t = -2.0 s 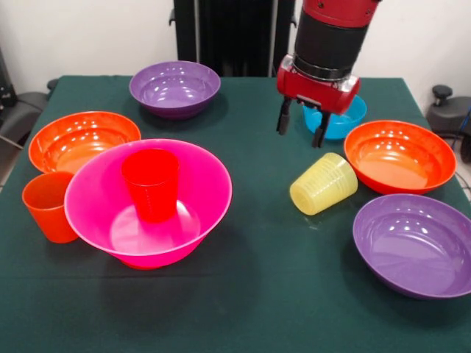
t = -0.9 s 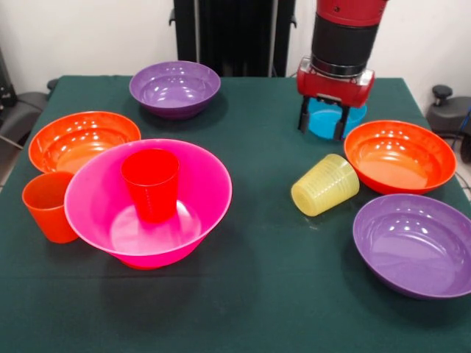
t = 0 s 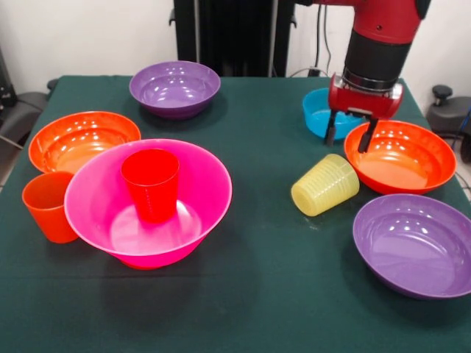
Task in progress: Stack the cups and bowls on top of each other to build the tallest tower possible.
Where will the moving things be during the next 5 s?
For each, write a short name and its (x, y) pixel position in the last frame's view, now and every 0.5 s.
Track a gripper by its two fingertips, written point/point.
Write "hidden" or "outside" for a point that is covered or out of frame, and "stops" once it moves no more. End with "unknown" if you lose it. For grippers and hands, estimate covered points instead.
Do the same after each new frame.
yellow plastic cup: (326, 185) (327, 186) (324, 189) (323, 190) (325, 194) (329, 202) (324, 203) (317, 195) (315, 192) (318, 195) (319, 197)
shallow orange bowl: (400, 157) (394, 159) (383, 161) stops
gripper: (359, 152)/(334, 147) (349, 166)/(324, 160) (336, 172)/(311, 165) (339, 174)/(314, 167) (350, 176)/(325, 169) (357, 187)/(331, 178) (346, 188)/(320, 175) (318, 186)/(293, 170) (302, 190)/(276, 173) (312, 207)/(285, 192) (303, 199)/(273, 184)

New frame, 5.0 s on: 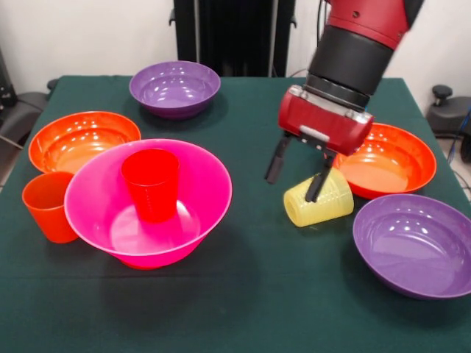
gripper: (301, 198)/(271, 183) (248, 172)/(220, 159) (231, 152)/(209, 140) (276, 148)/(252, 138) (306, 141)/(279, 133) (316, 131)/(288, 123) (307, 126)/(279, 118) (293, 129)/(266, 121) (292, 129)/(265, 121) (293, 145)/(265, 137) (325, 170)/(295, 163)

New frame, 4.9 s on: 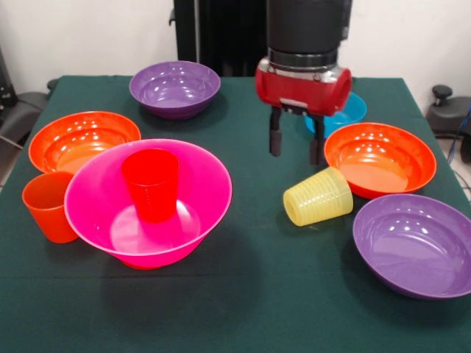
gripper: (309, 164)/(280, 156) (352, 178)/(321, 171) (355, 184)/(325, 176) (322, 179)/(295, 168) (318, 181)/(292, 170) (323, 183)/(297, 171) (341, 178)/(314, 166) (351, 174)/(326, 163) (342, 178)/(318, 166) (326, 178)/(303, 165) (311, 178)/(290, 164)

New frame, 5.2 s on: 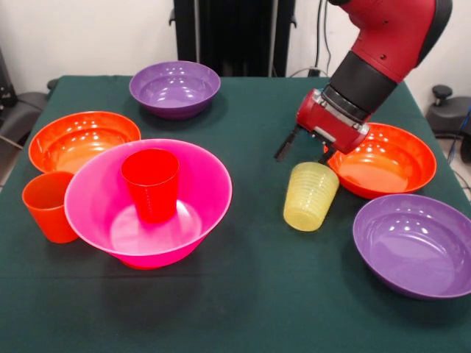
yellow plastic cup: (311, 196) (314, 204) (316, 213) (318, 218) (318, 221) (316, 224) (304, 226) (298, 222) (295, 213) (291, 213) (289, 213)
gripper: (304, 179)/(282, 164) (310, 191)/(287, 177) (322, 205)/(297, 193) (332, 211)/(306, 200) (343, 206)/(316, 193) (348, 209)/(322, 196) (328, 213)/(303, 197) (318, 202)/(294, 183) (308, 192)/(287, 172) (294, 197)/(272, 176) (288, 191)/(277, 180)

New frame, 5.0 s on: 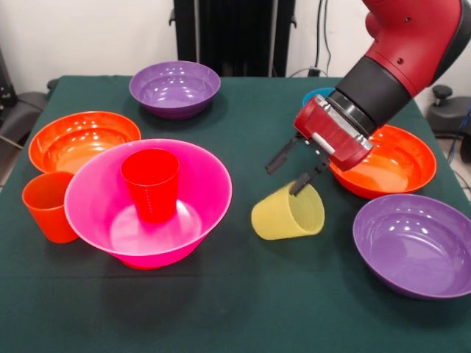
yellow plastic cup: (288, 213) (289, 215) (293, 219) (301, 231) (299, 237) (298, 239) (298, 238) (298, 238) (298, 238) (296, 237) (293, 236)
gripper: (290, 192)/(274, 178) (292, 192)/(292, 192) (301, 196)/(301, 196) (313, 203)/(291, 187) (320, 196)/(296, 178) (309, 196)/(286, 178) (311, 203)/(285, 183) (336, 202)/(307, 180) (345, 210)/(318, 189) (320, 230)/(297, 210) (311, 242)/(289, 221)

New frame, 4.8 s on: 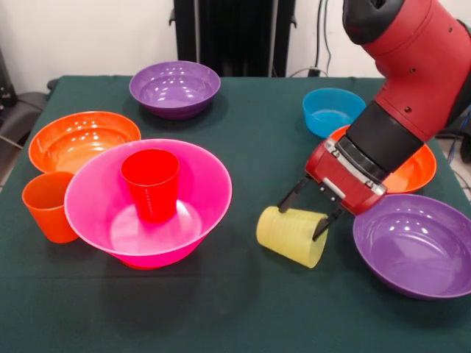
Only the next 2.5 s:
yellow plastic cup: (293, 235) (293, 238) (304, 235) (330, 224) (320, 175) (306, 143)
gripper: (309, 236)/(287, 216) (311, 242)/(289, 221) (297, 226)/(295, 224) (307, 217)/(307, 217) (329, 172)/(329, 172) (236, 98)/(236, 98)

